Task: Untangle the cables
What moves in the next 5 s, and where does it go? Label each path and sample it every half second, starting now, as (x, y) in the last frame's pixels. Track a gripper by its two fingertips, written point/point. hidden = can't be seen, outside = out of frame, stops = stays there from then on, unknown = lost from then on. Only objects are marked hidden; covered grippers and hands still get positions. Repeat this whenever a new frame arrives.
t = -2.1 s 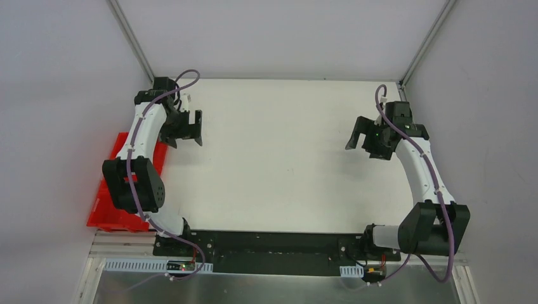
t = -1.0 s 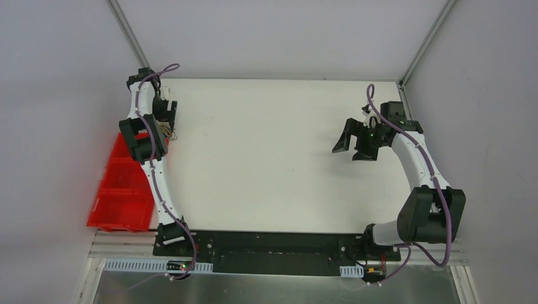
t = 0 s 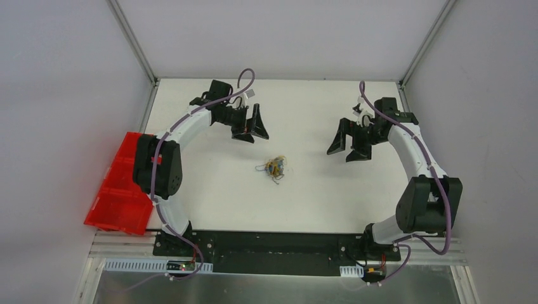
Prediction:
short yellow cable: (275, 168) (294, 175) (294, 177) (294, 174) (300, 165) (325, 154) (342, 149) (331, 155) (303, 161) (301, 168) (300, 170)
long yellow cable: (276, 168) (295, 175) (296, 176) (296, 175) (305, 166) (333, 153) (350, 149) (340, 153) (310, 159) (308, 169) (309, 171)
blue cable: (274, 170) (295, 177) (295, 179) (295, 176) (305, 166) (330, 155) (347, 152) (340, 156) (312, 162) (310, 172) (308, 174)
blue cable: (274, 170) (295, 177) (295, 179) (295, 176) (305, 166) (330, 155) (347, 152) (340, 156) (312, 162) (310, 172) (308, 174)
blue cable: (274, 170) (295, 177) (295, 179) (296, 176) (310, 166) (341, 155) (357, 153) (346, 155) (317, 162) (316, 173) (314, 175)
dark brown cable: (274, 169) (294, 175) (294, 177) (293, 175) (292, 166) (294, 155) (290, 150) (285, 155) (274, 167) (273, 173) (272, 173)
robot's left gripper: (254, 139)/(268, 135) (251, 156)/(263, 151) (282, 172)/(291, 168) (289, 176)/(290, 176) (261, 157)/(261, 157) (208, 154)/(209, 154) (164, 135)/(164, 134) (182, 131)/(183, 131) (214, 148)/(226, 148) (276, 154)/(288, 154) (293, 166)/(295, 166)
robot's right gripper: (328, 153)/(345, 159) (297, 158)/(310, 162) (296, 172)/(307, 177) (299, 173)/(302, 174) (335, 157)/(335, 157) (374, 145)/(374, 145) (390, 147)/(390, 147) (366, 141)/(366, 141) (336, 150)/(343, 155) (315, 153)/(326, 159) (307, 163)/(313, 166)

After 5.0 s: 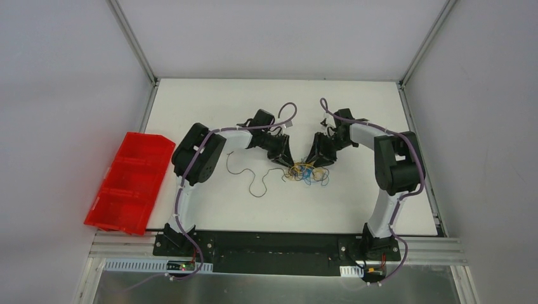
short yellow cable: (301, 170) (289, 155) (209, 107) (243, 135) (196, 126) (155, 138) (143, 147) (146, 153) stops
long yellow cable: (309, 171) (311, 160) (353, 167) (329, 162) (329, 162) (329, 162) (329, 162) (320, 163) (318, 164) (319, 165) (328, 161)
blue cable: (308, 175) (293, 160) (337, 163) (315, 162) (314, 162) (314, 162) (314, 162) (310, 164) (309, 165) (309, 167) (262, 131)
blue cable: (308, 175) (293, 160) (337, 163) (315, 162) (314, 162) (314, 162) (314, 162) (310, 164) (309, 165) (309, 167) (273, 131)
blue cable: (314, 175) (306, 161) (345, 163) (319, 162) (319, 162) (319, 162) (319, 162) (313, 164) (311, 165) (312, 169) (317, 162)
dark brown cable: (272, 174) (263, 162) (302, 158) (298, 157) (298, 157) (298, 157) (298, 157) (295, 158) (297, 159) (301, 163) (286, 157)
robot's left gripper: (293, 166)/(295, 166) (269, 141)/(270, 141) (208, 101)/(208, 101) (223, 115)/(223, 115) (184, 116)/(185, 117) (130, 124)/(131, 124) (121, 130)/(123, 130) (182, 127)/(195, 126) (281, 150)/(290, 148) (306, 163)/(307, 162) (265, 115)/(265, 115)
robot's right gripper: (306, 163)/(313, 166) (330, 162)/(330, 162) (370, 166)/(370, 166) (340, 154)/(340, 154) (340, 157)/(340, 157) (339, 156)/(339, 156) (338, 156)/(338, 156) (328, 156)/(328, 156) (326, 157)/(326, 157) (326, 159)/(326, 159) (350, 165)/(350, 165)

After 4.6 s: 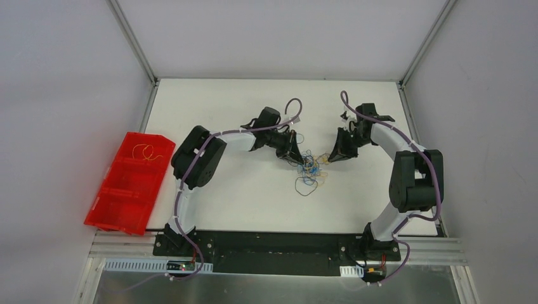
long yellow cable: (319, 165) (330, 160) (338, 164) (341, 177) stops
blue cable: (308, 167) (250, 122) (211, 92) (206, 101) (213, 146) (214, 147) (216, 143) (213, 88) (182, 114) (137, 121) (114, 152)
blue cable: (308, 167) (264, 122) (231, 98) (220, 114) (219, 143) (219, 144) (223, 144) (249, 137) (258, 144) stops
blue cable: (312, 169) (318, 160) (324, 160) (326, 167) stops
dark brown cable: (301, 163) (282, 156) (271, 153) stops
robot's left gripper: (304, 161)/(304, 161) (248, 101)/(249, 101) (197, 55)/(198, 55) (199, 97)/(205, 95) (196, 141)/(209, 139) (194, 151)/(207, 150) (206, 153)/(207, 153) (194, 88)/(195, 88) (171, 108)/(171, 108) (121, 115)/(122, 115) (89, 137)/(90, 137)
robot's right gripper: (330, 160)/(330, 160) (355, 165)/(355, 165) (369, 168)/(369, 168) (366, 170)/(366, 170) (356, 165)/(356, 165) (341, 155)/(358, 158) (338, 148)/(354, 151) (336, 139)/(352, 142) (333, 142)/(349, 144) (331, 144)/(346, 146) (328, 147)/(343, 149)

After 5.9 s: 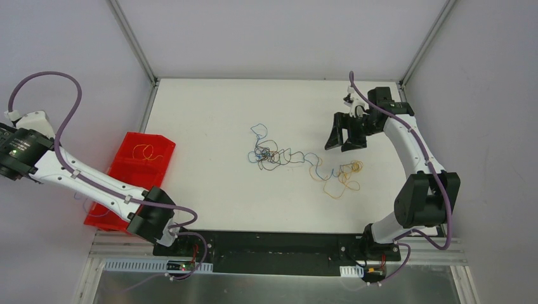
blue cable: (88, 204) (88, 207) (87, 204) (92, 205) (105, 213) (112, 214) (113, 215) (117, 214) stops
blue cable: (258, 144) (258, 144) (258, 144) (258, 144) (258, 144) (258, 144) (258, 144) (258, 144) (258, 144) (258, 143) (248, 129)
robot's left gripper: (65, 172)/(67, 171) (74, 184)/(75, 183) (57, 173)/(59, 173) (71, 182)/(72, 181) (96, 189)/(96, 188) (100, 197)/(101, 197) (89, 213)/(91, 213) (108, 180)/(130, 180) (210, 127)/(230, 128) (245, 122)/(260, 125) (252, 116)/(252, 116)
robot's right gripper: (326, 148)/(341, 149) (325, 148)/(340, 150) (325, 150)/(340, 151) (325, 150)/(340, 152) (325, 152)/(340, 153) (325, 156)/(340, 158) (325, 156)/(341, 158) (325, 156)/(340, 157) (320, 154)/(335, 156) stops

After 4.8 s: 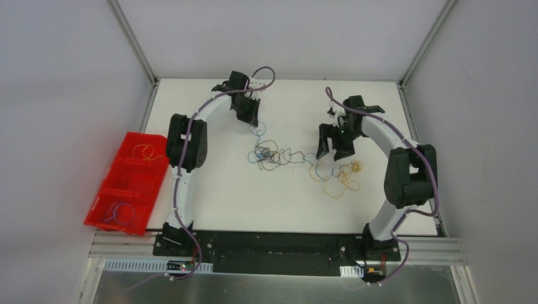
blue cable: (258, 143) (213, 92) (155, 117) (179, 109) (183, 107) (184, 111) (116, 98) (126, 144) (122, 159) (88, 151) hidden
dark brown cable: (274, 155) (270, 153) (258, 151) (262, 152) (262, 152) (272, 152) (278, 154) stops
robot's left gripper: (256, 125)/(257, 125) (191, 54)/(192, 54) (123, 76)/(124, 76) (158, 71)/(159, 71) (159, 71)/(160, 71) (122, 78)/(123, 77) (82, 89)/(83, 89) (82, 123)/(83, 123) (85, 132)/(86, 132) (63, 140)/(64, 140) (60, 165)/(61, 164)
robot's right gripper: (318, 158)/(334, 159) (318, 156)/(335, 157) (317, 156)/(333, 157) (282, 148)/(294, 132) (239, 156)/(244, 136) (264, 134)/(264, 134) (292, 143)/(292, 143) (293, 145)/(293, 145) (295, 147)/(295, 147) stops

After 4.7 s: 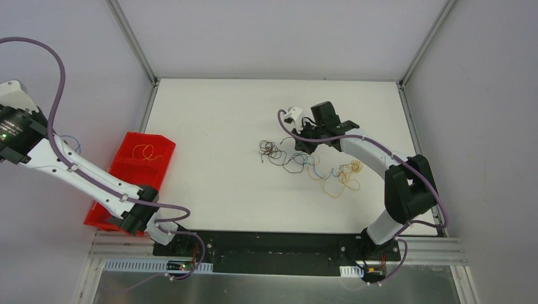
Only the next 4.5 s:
long yellow cable: (340, 177) (340, 177) (340, 177) (340, 177) (340, 177) (340, 177) (340, 177) (334, 174) (315, 165) (296, 156)
blue cable: (71, 147) hidden (108, 214) (110, 215) (112, 216) hidden hidden hidden hidden hidden
blue cable: (315, 166) (315, 166) (315, 166) (315, 166) (318, 167) (320, 168) (320, 168) (317, 158) (308, 129) (300, 100)
robot's left gripper: (58, 145)/(59, 145) (71, 173)/(72, 172) (102, 193)/(103, 192) (107, 205)/(107, 204) (106, 183)/(134, 183) (161, 154)/(186, 159) (183, 154)/(206, 157) (184, 154)/(206, 157) (182, 135)/(205, 140) (210, 106)/(229, 119)
robot's right gripper: (295, 148)/(295, 148) (295, 148)/(295, 148) (296, 149)/(296, 149) (296, 150)/(296, 150) (287, 151)/(295, 142) (330, 150)/(342, 146) (315, 157)/(323, 152) (306, 162)/(307, 160) (308, 115)/(308, 115) (313, 71)/(313, 71)

